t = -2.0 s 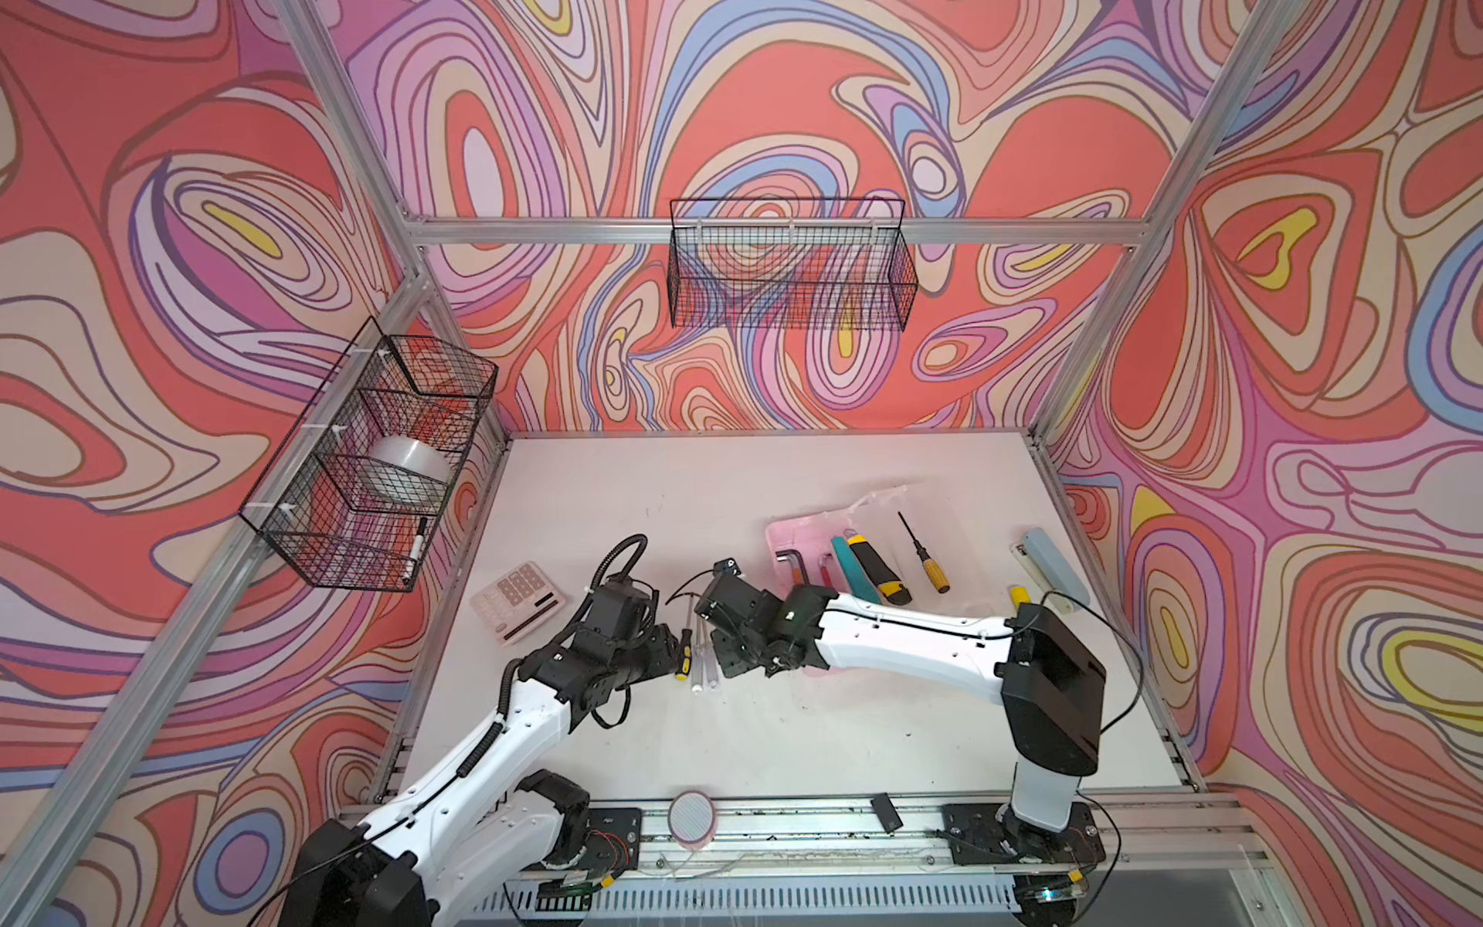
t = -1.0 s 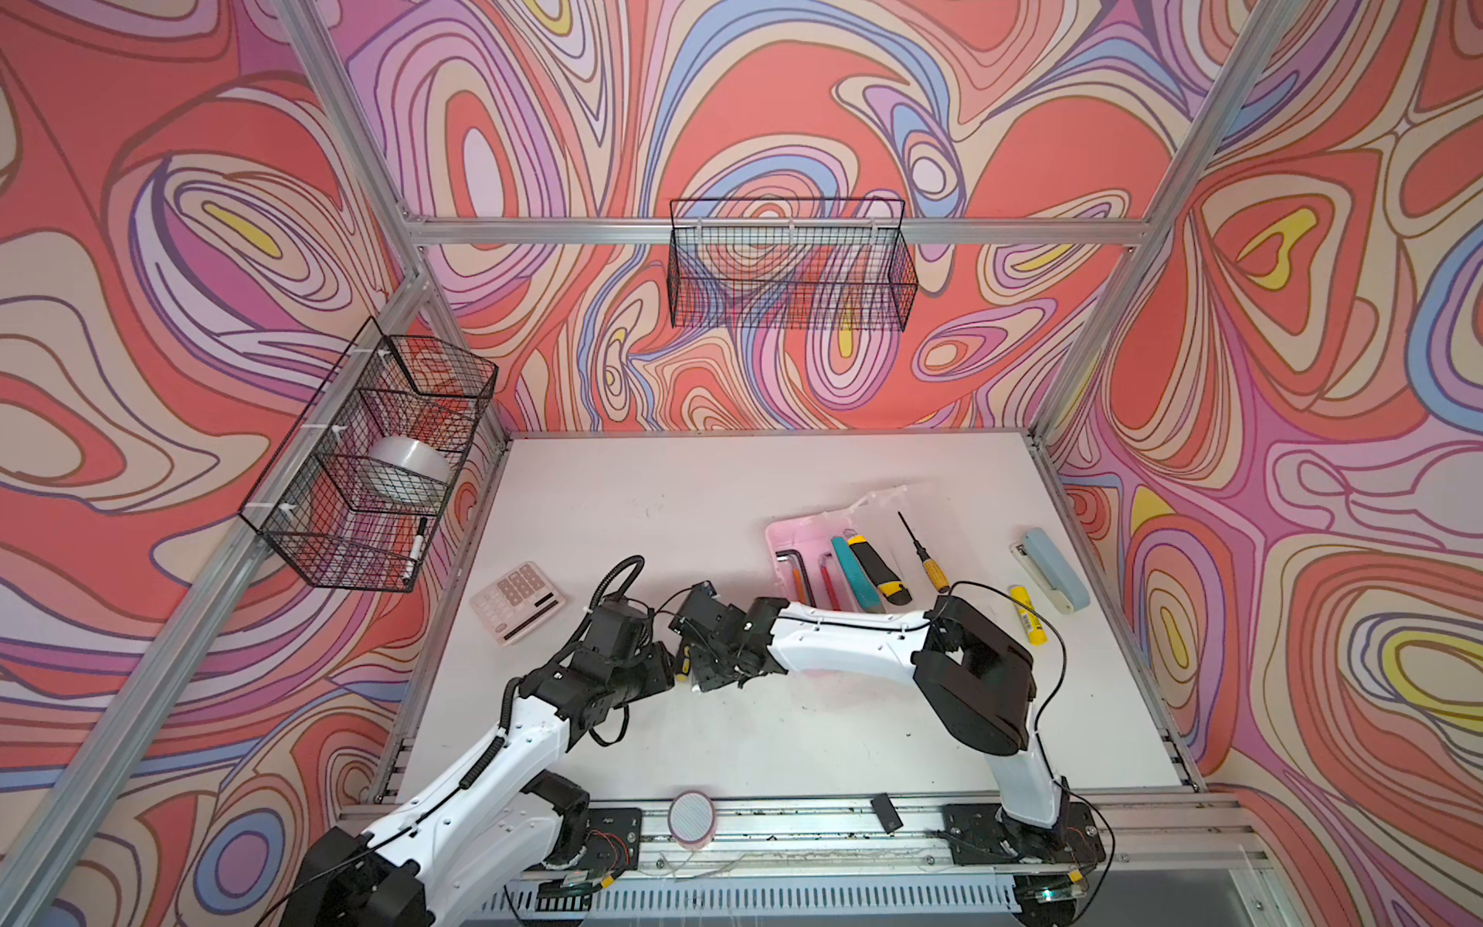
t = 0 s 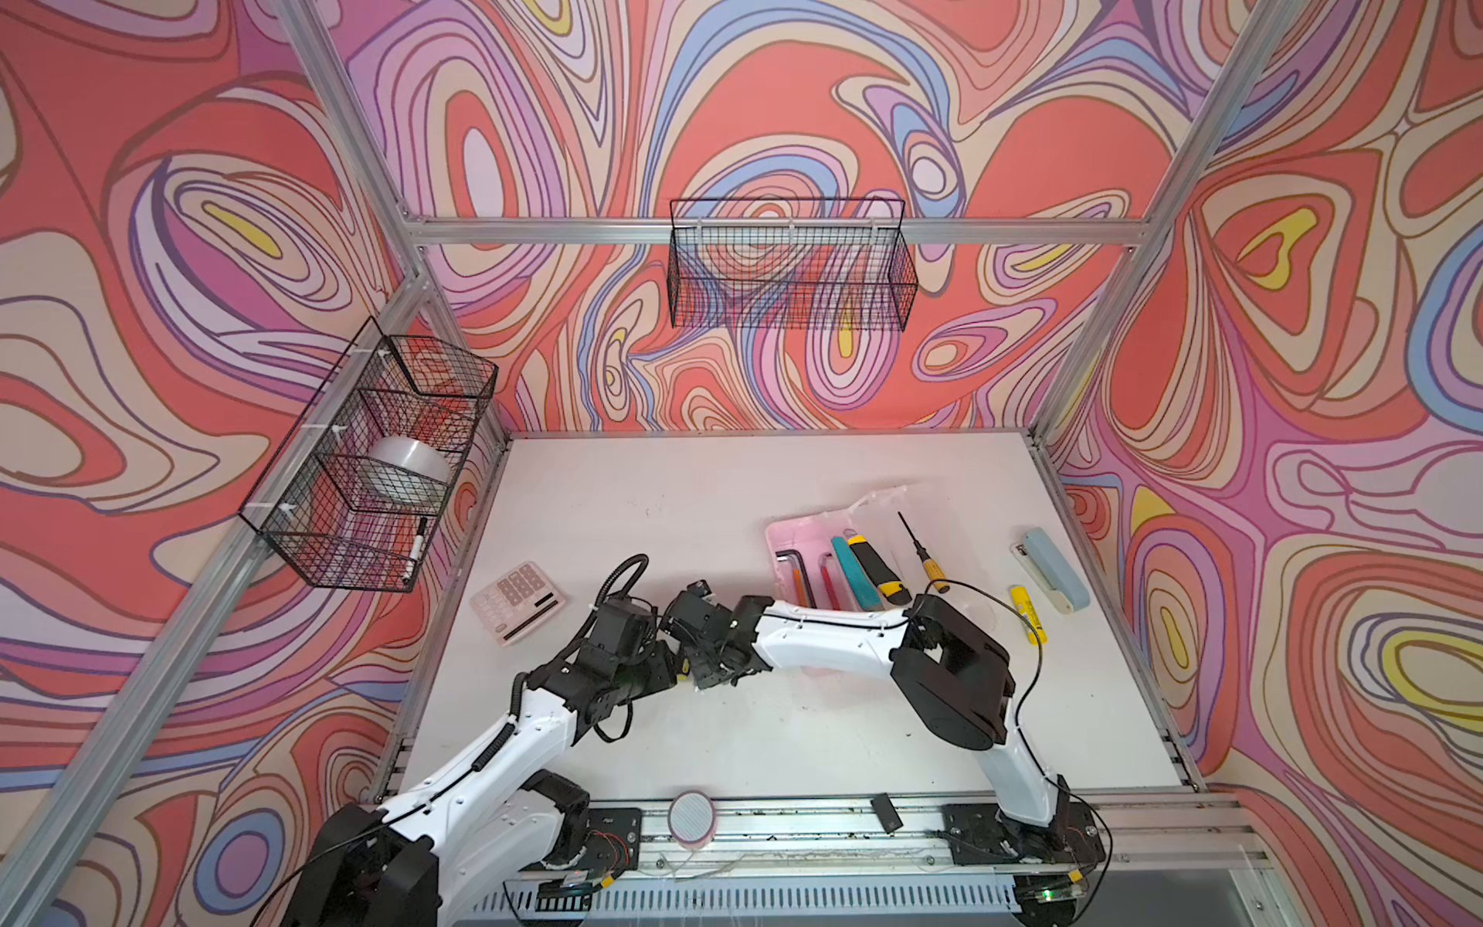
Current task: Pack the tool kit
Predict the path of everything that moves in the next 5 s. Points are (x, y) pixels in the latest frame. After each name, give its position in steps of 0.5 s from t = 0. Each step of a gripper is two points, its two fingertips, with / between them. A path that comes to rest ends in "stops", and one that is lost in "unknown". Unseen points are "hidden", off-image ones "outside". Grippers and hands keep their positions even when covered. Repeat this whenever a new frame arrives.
robot's right gripper: (711, 664)/(719, 660) (725, 656)/(731, 654) (809, 584)/(815, 582) (909, 555)/(915, 554) (915, 566)/(922, 565) (909, 558)/(928, 554) (793, 568)/(809, 565) (706, 643)/(728, 637) (693, 660)/(713, 654) stops

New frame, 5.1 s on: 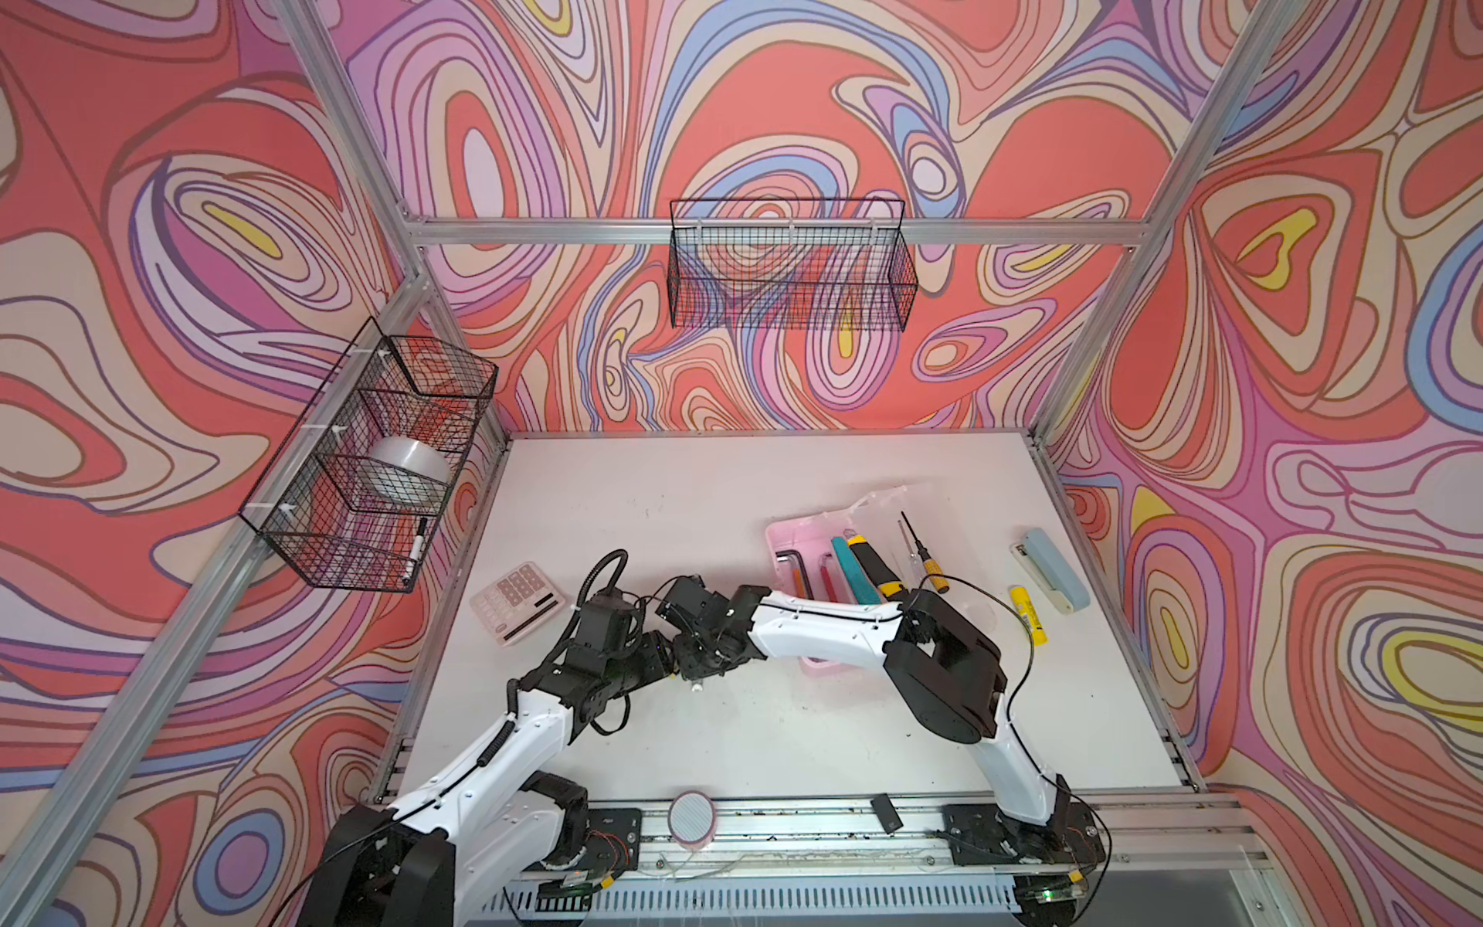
clear-handled screwdriver: (697, 651) (707, 654) (714, 654) hidden hidden hidden hidden hidden hidden (952, 547) (952, 547)
robot's left gripper: (648, 660)/(674, 649) (649, 659)/(674, 648) (649, 658)/(674, 647) (649, 659)/(674, 648) (650, 659)/(675, 648) (650, 657)/(675, 646) (651, 659)/(676, 648) (658, 655)/(683, 644) (659, 657)/(685, 646) (624, 630)/(650, 615) (611, 655)/(633, 635)
robot's right gripper: (689, 664)/(703, 660) (699, 662)/(709, 659) (708, 661)/(715, 658) (735, 647)/(741, 644) (913, 536)/(921, 535) (944, 552)/(951, 550) (944, 556)/(968, 550) (876, 511)/(900, 509) (810, 555)/(832, 552) (719, 603)/(746, 598) (667, 645)/(698, 639)

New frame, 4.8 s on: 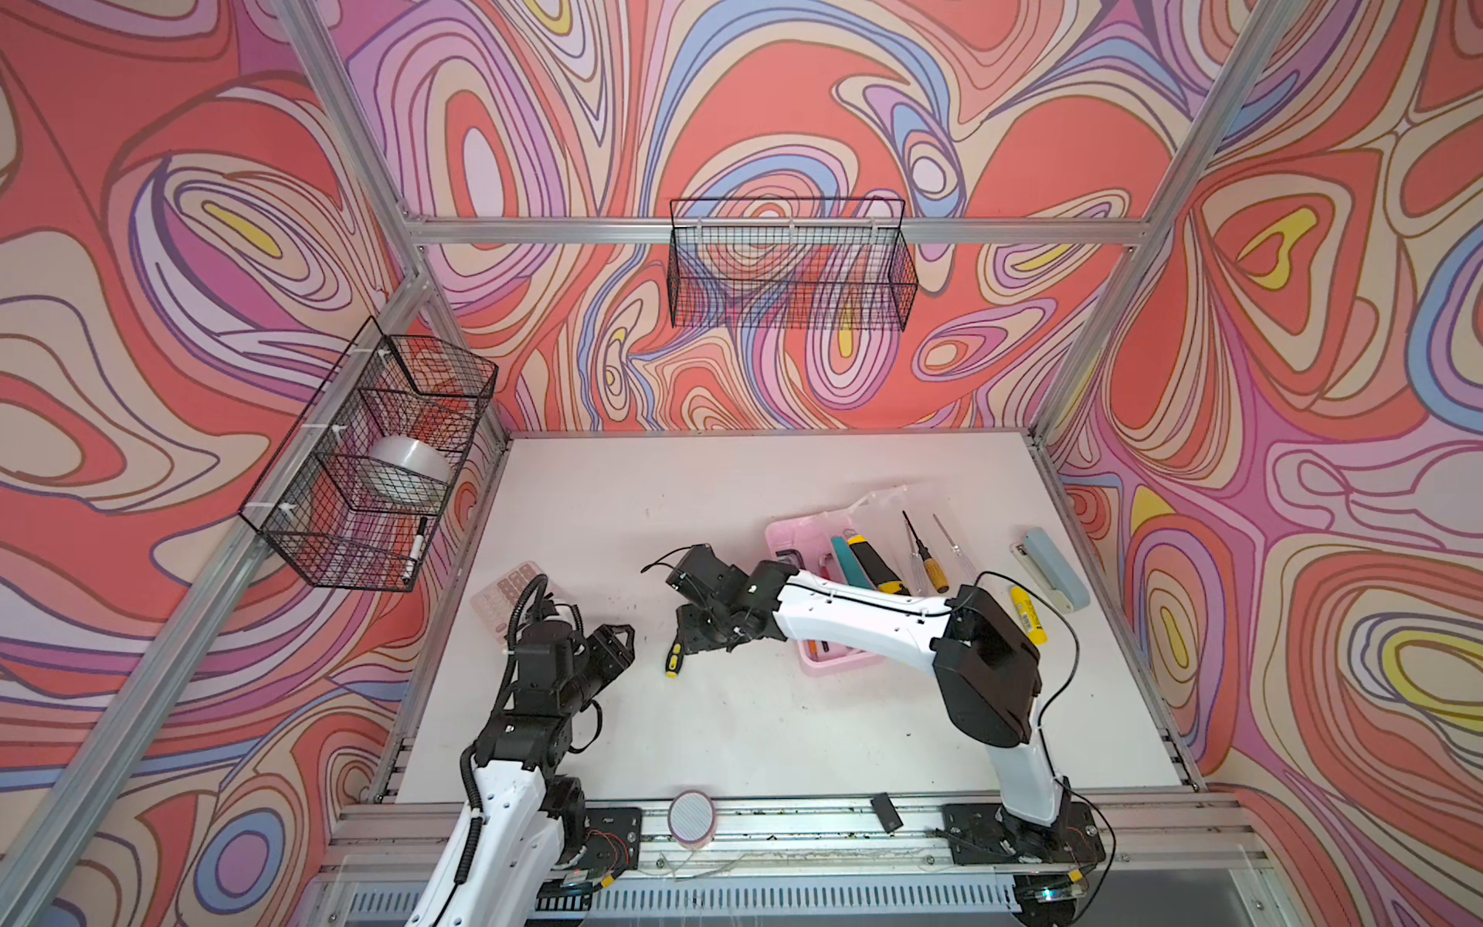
black and yellow screwdriver: (681, 637) (681, 637) (683, 637) (685, 637) (688, 637) hidden hidden hidden hidden (948, 549) (948, 549)
robot's left gripper: (608, 651)/(630, 631) (612, 660)/(634, 640) (612, 662)/(634, 642) (612, 663)/(634, 643) (614, 669)/(636, 649) (621, 655)/(642, 637) (662, 622)/(686, 610) (691, 594)/(716, 583) (706, 564)/(733, 554) (738, 537)/(765, 530) (755, 543)/(784, 541)
robot's right gripper: (681, 636)/(711, 630) (662, 647)/(690, 641) (673, 654)/(697, 648) (678, 655)/(695, 651) (681, 655)/(692, 652) (721, 643)/(732, 638) (898, 550)/(910, 548) (954, 564)/(966, 561) (947, 566)/(970, 562) (940, 548)/(964, 548) (940, 544)/(963, 546)

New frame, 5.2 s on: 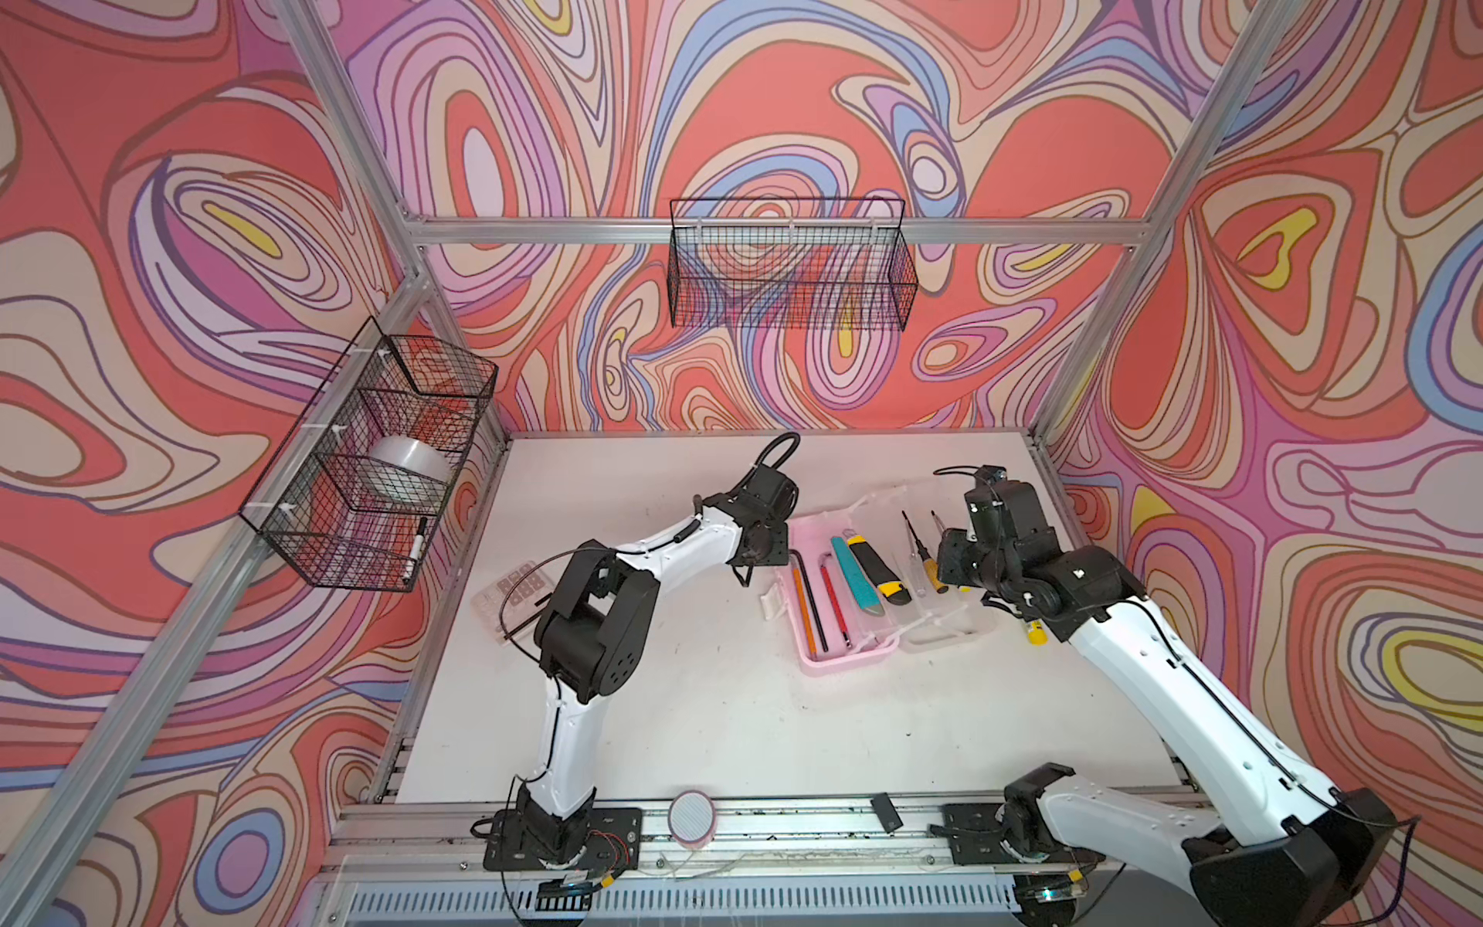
pink tool case with clear lid: (874, 577) (864, 575) (827, 575) (827, 575) (828, 577) (831, 574) (826, 573) (813, 572) (800, 582) (818, 606) (818, 598)
black and yellow screwdriver: (948, 549) (941, 549) (904, 563) (904, 563) (902, 560) (901, 558) (886, 553) (856, 558) hidden hidden hidden
orange-handled screwdriver: (925, 554) (915, 552) (871, 561) (871, 561) (869, 560) (868, 558) (851, 553) (821, 558) hidden hidden hidden
robot's left gripper: (753, 552)/(780, 551) (758, 540)/(766, 539) (736, 529)/(739, 528) (733, 530)/(736, 530) (729, 534)/(732, 533) (736, 539)/(739, 538) (743, 542)/(746, 541) (739, 540)/(741, 539) (740, 539)/(743, 537) (761, 550)/(764, 549) (745, 515)/(759, 509)
robot's right gripper: (942, 547)/(965, 549) (945, 553)/(968, 555) (968, 570)/(991, 578) (931, 640)/(949, 651) (928, 633)/(929, 634) (947, 620)/(949, 621) (953, 603)/(954, 604) (918, 577)/(920, 577) (823, 578)/(825, 577) (763, 580)/(784, 576) (805, 572)/(828, 569)

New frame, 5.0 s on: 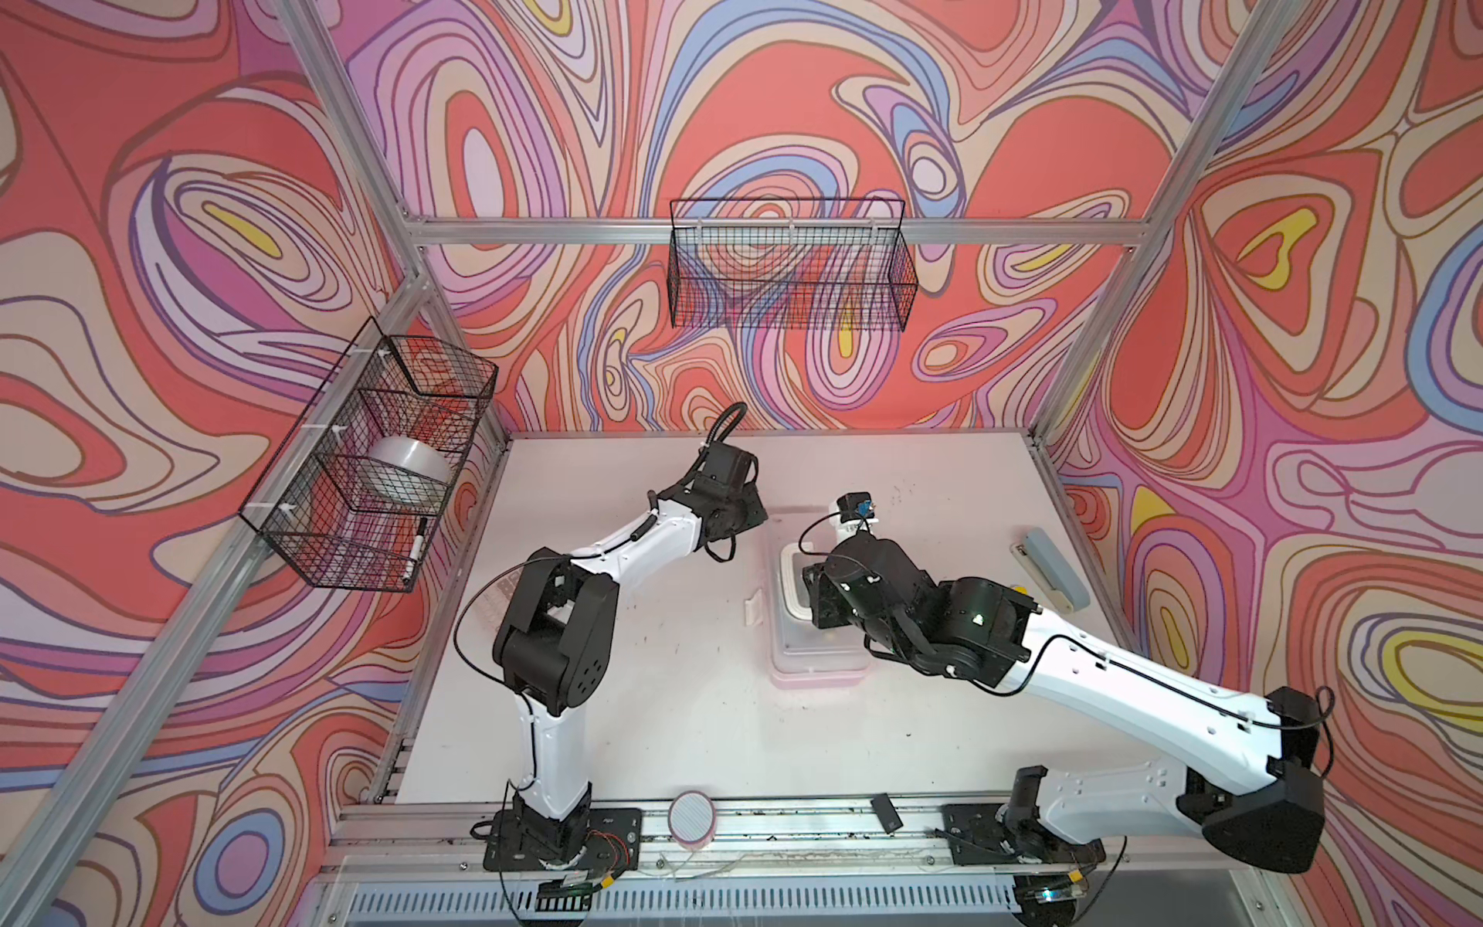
robot's left gripper: (745, 515)/(759, 509) (720, 514)/(750, 502) (710, 571)/(740, 561) (701, 612)/(739, 604) (718, 634)/(757, 633) (730, 644)/(767, 648) (744, 639)/(781, 644) (740, 628)/(778, 631) (729, 627)/(767, 629) (728, 633)/(767, 637) (726, 641)/(755, 641)
robot's right gripper: (805, 572)/(828, 569) (807, 576)/(830, 574) (798, 603)/(815, 602) (798, 588)/(813, 588) stops

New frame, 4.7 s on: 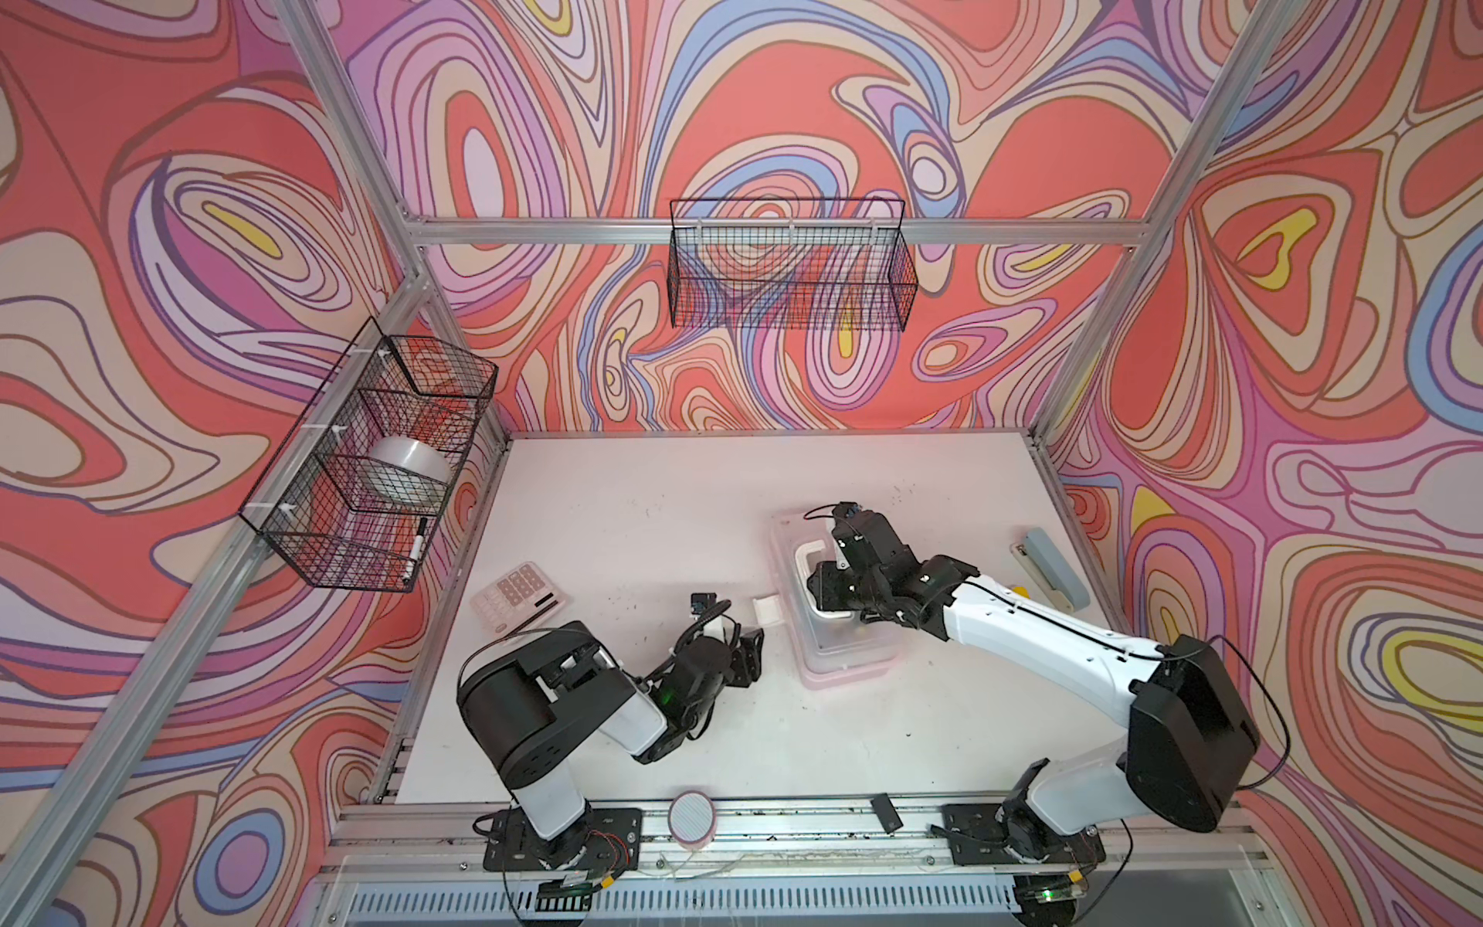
robot's left gripper: (726, 633)/(761, 635) (731, 643)/(759, 642) (737, 618)/(763, 614) (750, 625)/(766, 620) (764, 608)/(773, 605) (766, 615)/(774, 612) (766, 616)/(772, 613) (762, 611)/(769, 607) (759, 610)/(771, 604) stops

